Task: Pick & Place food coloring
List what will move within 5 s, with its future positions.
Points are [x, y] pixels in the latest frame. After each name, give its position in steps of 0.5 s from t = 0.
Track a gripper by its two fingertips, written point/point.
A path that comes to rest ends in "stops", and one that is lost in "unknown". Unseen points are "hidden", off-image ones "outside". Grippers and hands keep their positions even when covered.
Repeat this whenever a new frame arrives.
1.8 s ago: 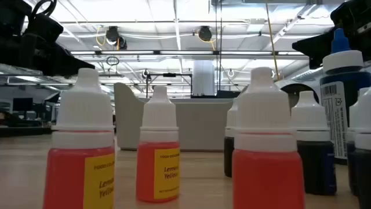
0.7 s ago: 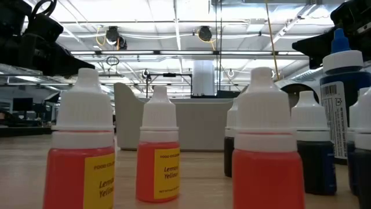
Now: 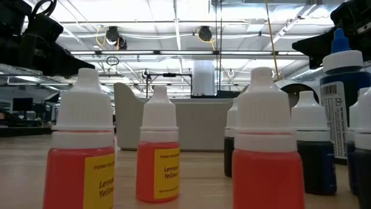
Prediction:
robot's left gripper: [96, 69]/[96, 69] [96, 69]/[96, 69] [96, 69]/[96, 69] [96, 69]/[96, 69] [96, 69]/[96, 69] [96, 69]/[96, 69] [96, 69]/[96, 69] [96, 69]/[96, 69] [96, 69]/[96, 69] [96, 69]/[96, 69] [96, 61]/[96, 60]

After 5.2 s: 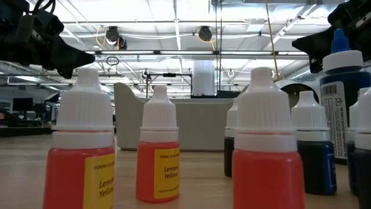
robot's right gripper: [295, 57]/[295, 57] [297, 8]/[297, 8] outside outside outside outside outside outside outside outside outside

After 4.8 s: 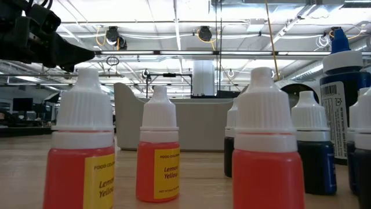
purple food coloring bottle: hidden hidden hidden hidden [321, 2] [231, 0] [175, 20] [149, 49] [145, 73] [145, 82] [145, 93]
robot's right gripper: outside outside outside outside outside outside outside/[172, 5] [144, 40]/[148, 44] [145, 57]/[150, 60] [145, 70]/[150, 73] [145, 87]/[150, 88]

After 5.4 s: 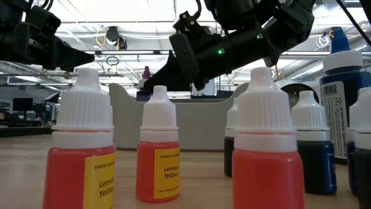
robot's right gripper: [146, 91]/[151, 92] [144, 97]/[149, 98] [142, 99]/[148, 100] [144, 76]/[152, 80] outside outside [322, 3]/[303, 14] [364, 28]/[331, 44] [365, 47]/[331, 61] [370, 59]/[330, 68] [351, 70]/[319, 78]

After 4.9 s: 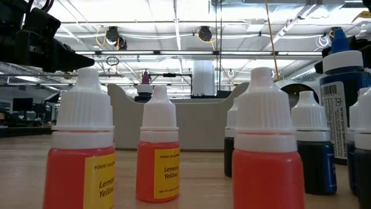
green food coloring bottle: hidden hidden hidden hidden hidden [346, 74] [332, 46] [300, 24] [255, 10] [202, 16] [156, 39]
robot's right gripper: [351, 71]/[320, 78] [368, 60]/[327, 69] [348, 63]/[317, 68] [360, 75]/[326, 81] [352, 79]/[331, 83] [349, 38]/[328, 46] [346, 6]/[327, 17] outside/[289, 8] outside outside [149, 23]/[152, 30]

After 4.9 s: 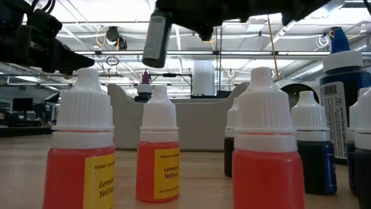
green food coloring bottle: [158, 33] [147, 67] [143, 83] [144, 85] [144, 84] [141, 86] [136, 96] [133, 100] [133, 101] [135, 103] [137, 105]
robot's right gripper: [153, 11]/[156, 19] [139, 55]/[143, 59] [137, 69]/[141, 72] [138, 68]/[143, 71] [137, 70]/[142, 73] [138, 67]/[142, 70] [138, 75]/[143, 77] [121, 92]/[127, 92] [121, 93]/[127, 93] [120, 94]/[130, 95] [126, 67]/[134, 70]

